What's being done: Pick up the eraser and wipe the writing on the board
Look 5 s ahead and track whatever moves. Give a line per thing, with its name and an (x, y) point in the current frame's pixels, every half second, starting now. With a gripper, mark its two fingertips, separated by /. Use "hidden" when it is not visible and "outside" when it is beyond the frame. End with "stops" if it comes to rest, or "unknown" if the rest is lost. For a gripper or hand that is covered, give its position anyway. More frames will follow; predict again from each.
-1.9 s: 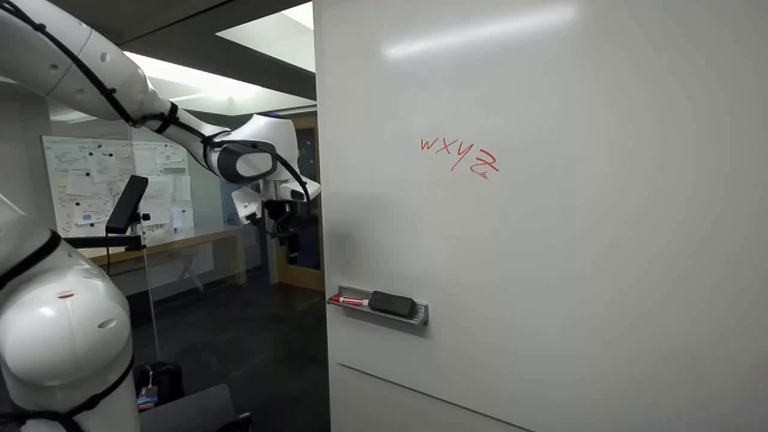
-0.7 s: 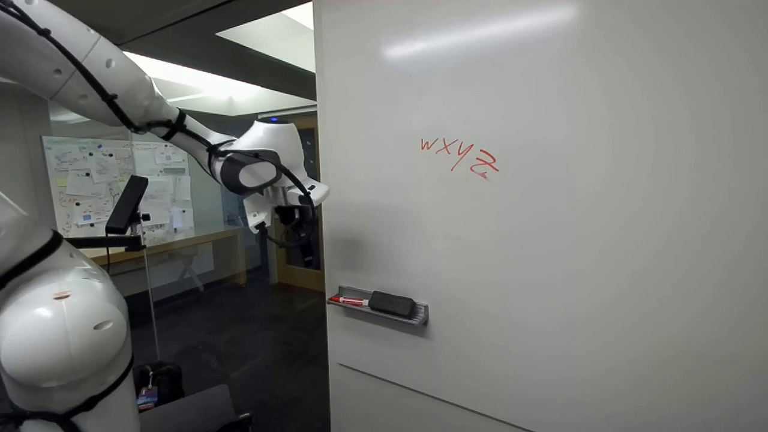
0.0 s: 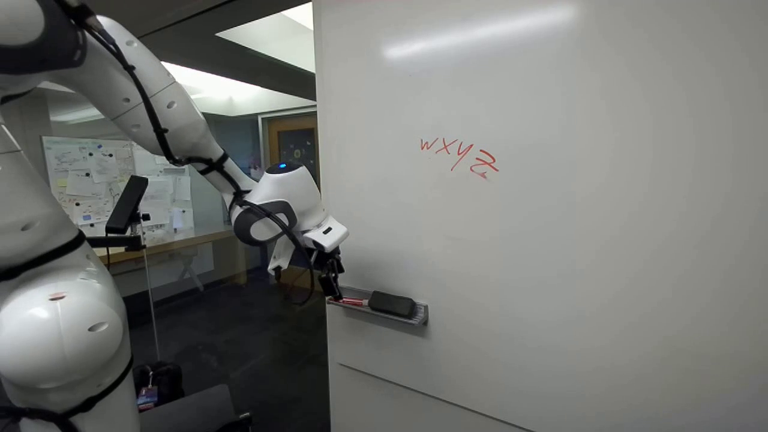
gripper: (341, 296)/(341, 272) (341, 300)/(344, 274) (350, 308)/(362, 279) (361, 304)/(372, 273) (363, 310)/(373, 279) (362, 314)/(373, 283) (367, 310)/(379, 281) (376, 311)/(387, 284) (383, 315)/(394, 289) stops

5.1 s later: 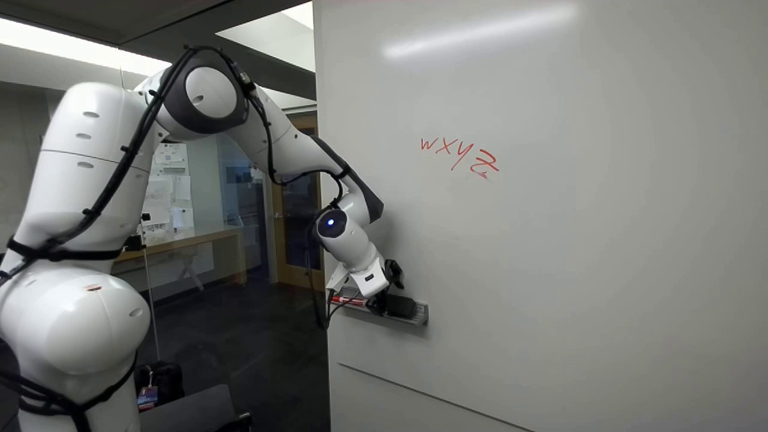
black eraser: (392, 304) (392, 304) (394, 305) (412, 272) (426, 232) (431, 193) (430, 177) (431, 163) (439, 154) (455, 151) (470, 148)
gripper: (389, 314)/(399, 289) (390, 315)/(399, 291) (392, 314)/(399, 298) (403, 294)/(409, 278) (430, 243)/(434, 224) (421, 210)/(423, 190) (423, 203)/(425, 183) (428, 174)/(428, 155) (439, 157)/(439, 138) (452, 131)/(453, 110) (467, 151)/(470, 130)

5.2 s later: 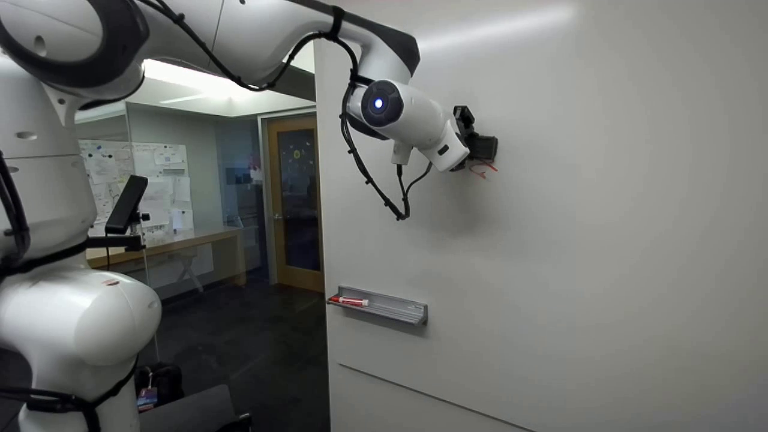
black eraser: (476, 146) (476, 175) (468, 206) (473, 191) (448, 193) (413, 229) (386, 253) (379, 264) (378, 275) (379, 279) (386, 289)
gripper: (470, 159)/(475, 138) (469, 188)/(475, 169) (461, 217)/(467, 198) (467, 207)/(471, 188) (448, 196)/(451, 177) (409, 238)/(412, 221) (380, 268)/(385, 251) (378, 269)/(383, 253) (376, 285)/(382, 269) (376, 288)/(383, 273) (383, 298)/(389, 283)

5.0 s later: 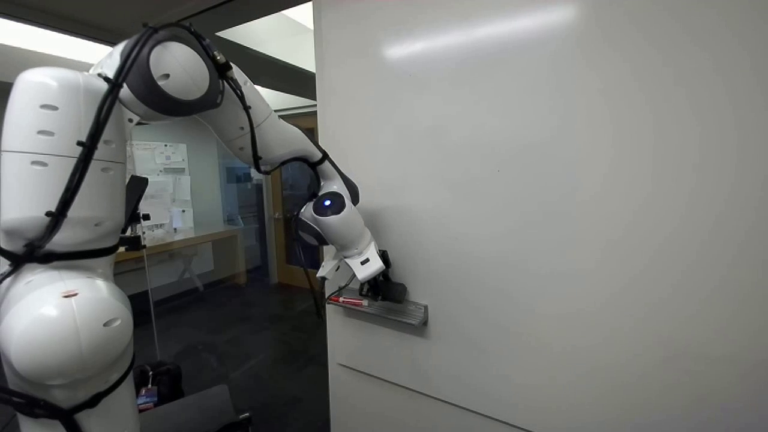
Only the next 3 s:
black eraser: (386, 289) (388, 294) (390, 298) (393, 301) stops
gripper: (383, 298)/(389, 283) (383, 301)/(388, 286) (387, 307)/(393, 291) (389, 311)/(395, 295) (390, 314)/(397, 295) (389, 313)/(398, 286) (378, 326)/(383, 297)

